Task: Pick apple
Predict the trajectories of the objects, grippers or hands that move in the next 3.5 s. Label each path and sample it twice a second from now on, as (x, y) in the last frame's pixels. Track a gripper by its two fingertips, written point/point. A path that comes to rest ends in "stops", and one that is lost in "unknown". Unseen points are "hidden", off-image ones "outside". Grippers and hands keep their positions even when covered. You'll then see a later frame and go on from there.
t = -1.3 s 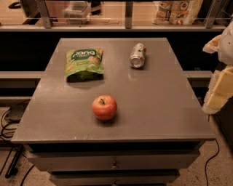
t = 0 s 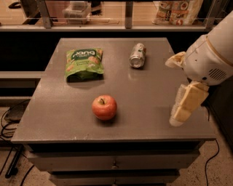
robot gripper: (175, 124)/(166, 64) (165, 124)/(160, 64) (151, 124)/(148, 67) (134, 126)/(133, 72) (117, 127)/(118, 77) (108, 125)/(108, 85) (99, 124)/(99, 94) (96, 119)/(95, 96)

